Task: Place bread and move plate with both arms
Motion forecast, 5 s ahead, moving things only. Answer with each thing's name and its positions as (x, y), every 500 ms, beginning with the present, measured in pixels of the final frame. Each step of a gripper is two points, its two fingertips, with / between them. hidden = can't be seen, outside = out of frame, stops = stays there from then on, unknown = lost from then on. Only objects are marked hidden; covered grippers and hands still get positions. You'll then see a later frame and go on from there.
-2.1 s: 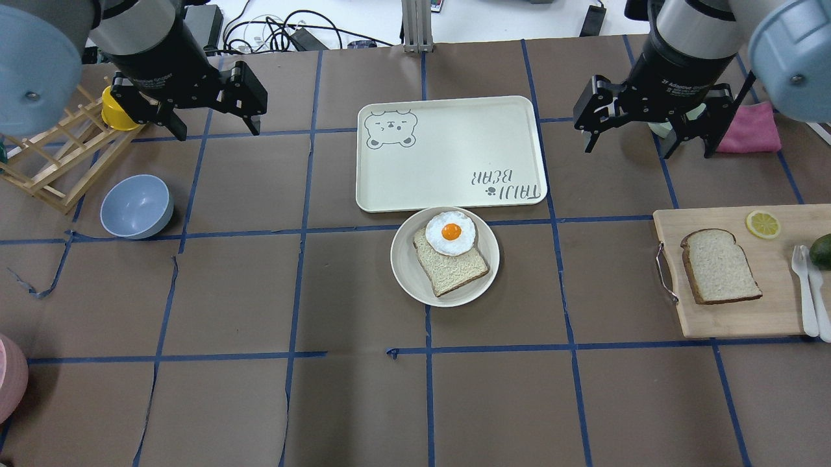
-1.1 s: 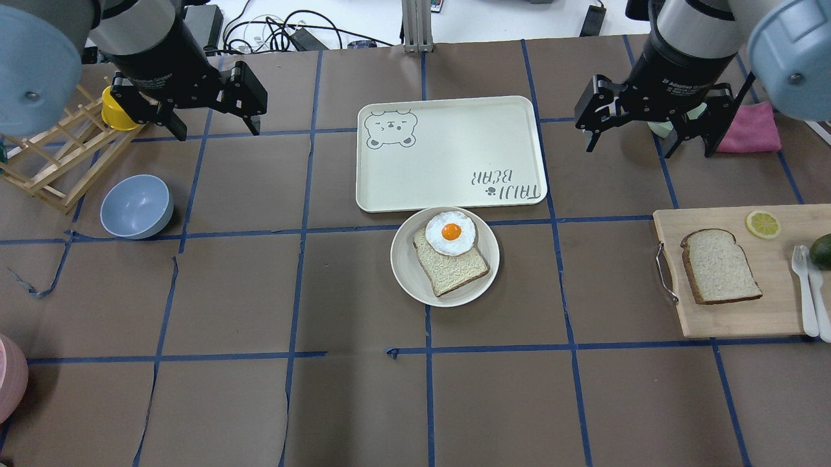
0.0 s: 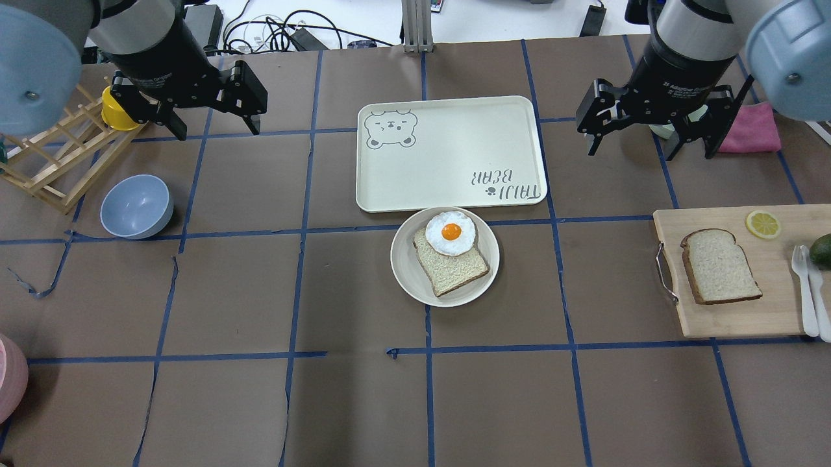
robot's right gripper: (593, 150)/(663, 155) (594, 150)/(664, 155) (594, 150)/(664, 155) (594, 150)/(664, 155) (594, 153)/(664, 158) (594, 154)/(664, 160) (593, 155)/(663, 160) (603, 151)/(672, 158) (656, 153)/(719, 167) (678, 184)/(727, 199) (681, 205)/(725, 219)

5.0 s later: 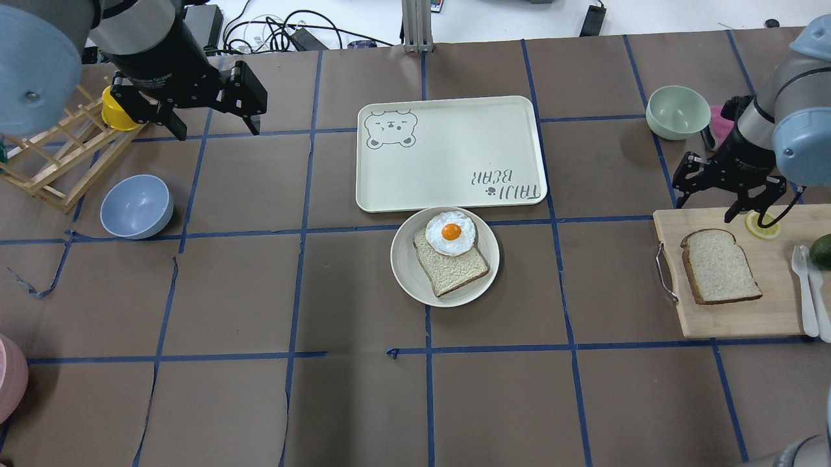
bread slice with dark crust: (719, 267) (719, 267) (719, 267) (721, 268) (724, 269) (729, 268) (721, 249) (699, 216) (605, 201) (492, 212) (455, 229)
robot's right gripper: (681, 204)/(725, 218) (676, 218)/(717, 231) (678, 230)/(714, 240) (680, 236)/(714, 246) (691, 241)/(703, 245) (698, 241)/(702, 242) (711, 224)/(715, 225) (698, 184)/(702, 185) (591, 166)/(594, 168) (477, 178)/(480, 179) (440, 197)/(443, 199)

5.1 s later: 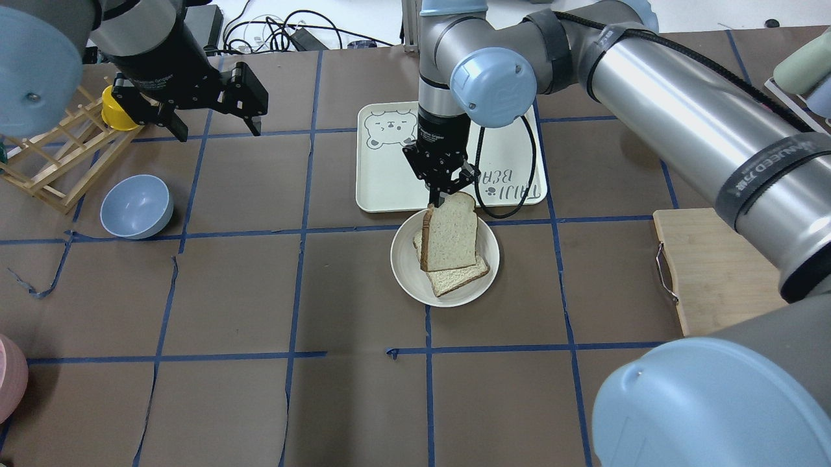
robot's left gripper: (188, 135)/(256, 130) (188, 135)/(256, 130) (188, 135)/(256, 130) (188, 136)/(256, 130) (189, 136)/(256, 130) (190, 140)/(258, 135) (221, 166)/(283, 157) (275, 201)/(330, 186) (302, 242)/(351, 223) (331, 258)/(377, 238) (351, 264)/(394, 243)
robot's right gripper: (437, 201)/(440, 202) (439, 209)/(442, 210) (434, 198)/(437, 200) (419, 189)/(450, 205) (420, 178)/(460, 198) (475, 140)/(524, 161) (549, 148)/(605, 164) (573, 152)/(631, 166) stops

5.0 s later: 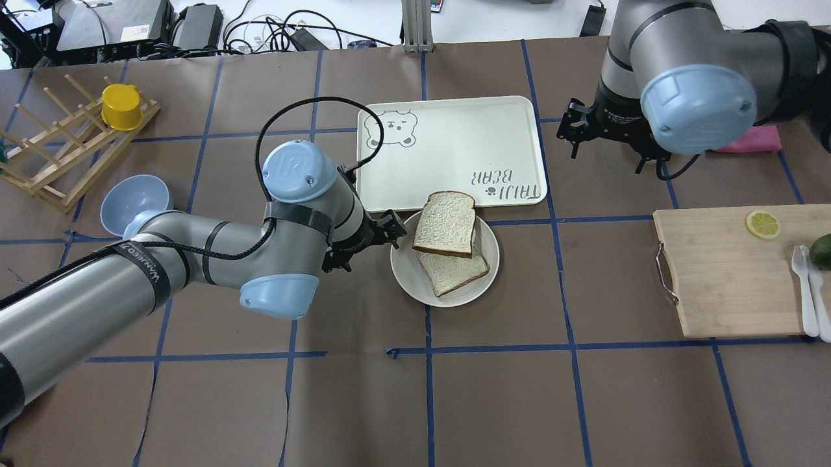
bread slice with dark crust: (445, 224) (445, 224) (445, 224) (445, 224) (447, 224) (450, 223) (454, 222) (459, 219) (467, 210) (464, 186) (460, 128)
round cream plate: (444, 257) (444, 257) (444, 257) (444, 257) (445, 257) (449, 256) (452, 256) (457, 252) (463, 244) (461, 221) (461, 163)
pale bread slice: (451, 261) (451, 261) (451, 261) (451, 261) (452, 261) (455, 260) (458, 260) (462, 257) (469, 249) (466, 226) (465, 168)
robot's left gripper: (350, 263)/(393, 242) (360, 272)/(403, 252) (362, 274)/(405, 255) (363, 275)/(405, 255) (365, 278)/(405, 259) (384, 277)/(410, 263) (402, 273)/(404, 272) (408, 267)/(410, 267) (414, 257)/(416, 256) (413, 238)/(415, 237) (413, 183)/(415, 182)
robot's right gripper: (578, 154)/(636, 168) (578, 149)/(636, 164) (586, 144)/(651, 159) (566, 141)/(635, 151) (565, 145)/(633, 152) (565, 144)/(633, 152) (565, 144)/(633, 152) (565, 141)/(633, 149) (565, 140)/(633, 148) (561, 151)/(628, 158) (566, 145)/(636, 151)

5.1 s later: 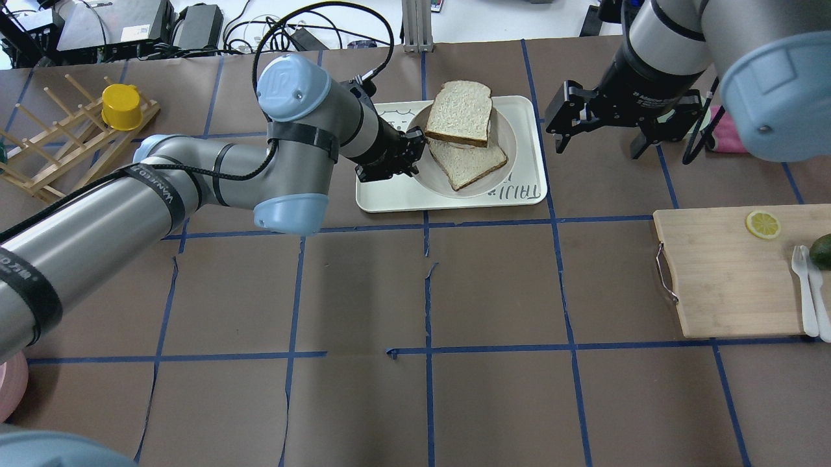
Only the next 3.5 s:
bread slice with dark crust: (460, 114) (455, 105) (450, 98) (448, 112) stops
round cream plate: (461, 149) (456, 137) (450, 127) (449, 140) stops
pale bread slice: (465, 154) (459, 142) (454, 132) (452, 144) stops
robot's left gripper: (414, 169)/(416, 168) (412, 130)/(414, 129) (409, 140)/(411, 138) (408, 157)/(411, 155) (395, 154)/(421, 138) (351, 124)/(394, 109) (273, 113)/(329, 112) (193, 136)/(261, 137)
robot's right gripper: (561, 147)/(629, 153) (562, 160)/(630, 164) (568, 159)/(637, 163) (570, 160)/(641, 163) (573, 164)/(646, 166) (581, 173)/(655, 175) stops

